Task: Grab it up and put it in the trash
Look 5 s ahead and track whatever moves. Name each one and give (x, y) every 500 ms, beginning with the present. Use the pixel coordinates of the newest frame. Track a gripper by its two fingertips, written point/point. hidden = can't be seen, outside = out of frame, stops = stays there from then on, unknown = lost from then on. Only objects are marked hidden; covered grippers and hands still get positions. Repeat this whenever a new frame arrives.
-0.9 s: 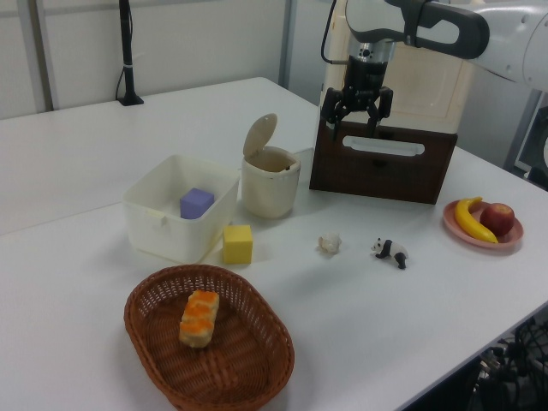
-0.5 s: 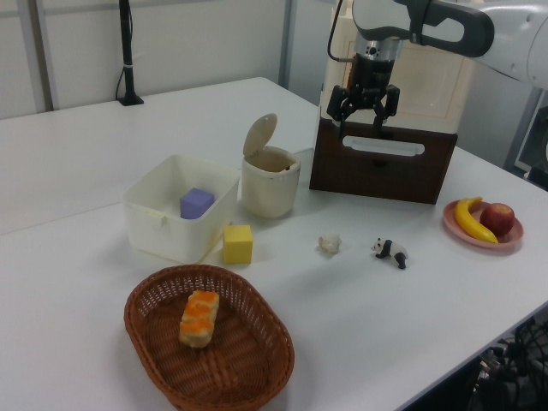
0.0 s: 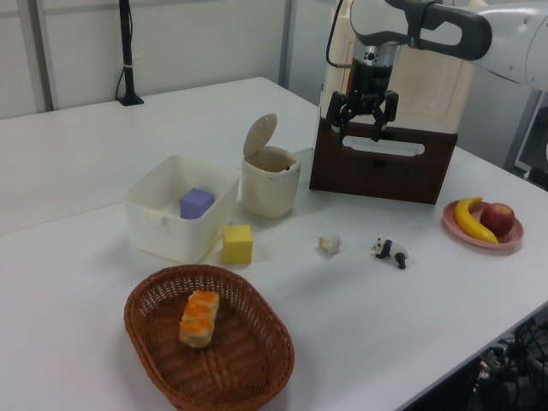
crumpled white paper ball: (330, 243) (330, 243) (330, 243) (330, 243) (330, 243) (330, 243) (330, 243) (330, 243) (330, 242) (316, 203) (305, 156)
gripper: (373, 140)/(339, 142) (373, 142)/(339, 144) (372, 145)/(338, 148) (372, 146)/(338, 149) (367, 155)/(335, 161) (349, 191)/(324, 206) (365, 209)/(341, 225) (361, 224)/(337, 240) (343, 240)/(321, 253) (325, 215)/(320, 218) (310, 149)/(305, 150)

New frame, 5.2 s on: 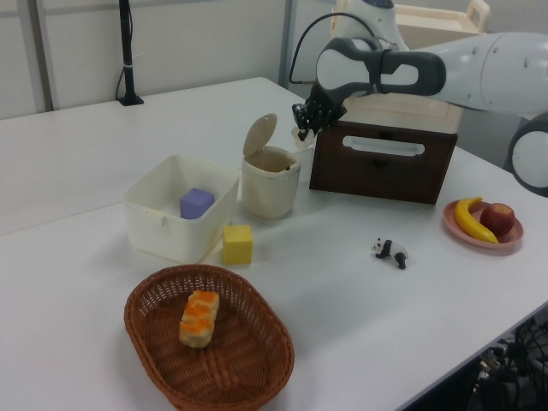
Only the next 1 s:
gripper: (309, 137)/(300, 138) (310, 141)/(277, 141) (336, 156)/(302, 159)

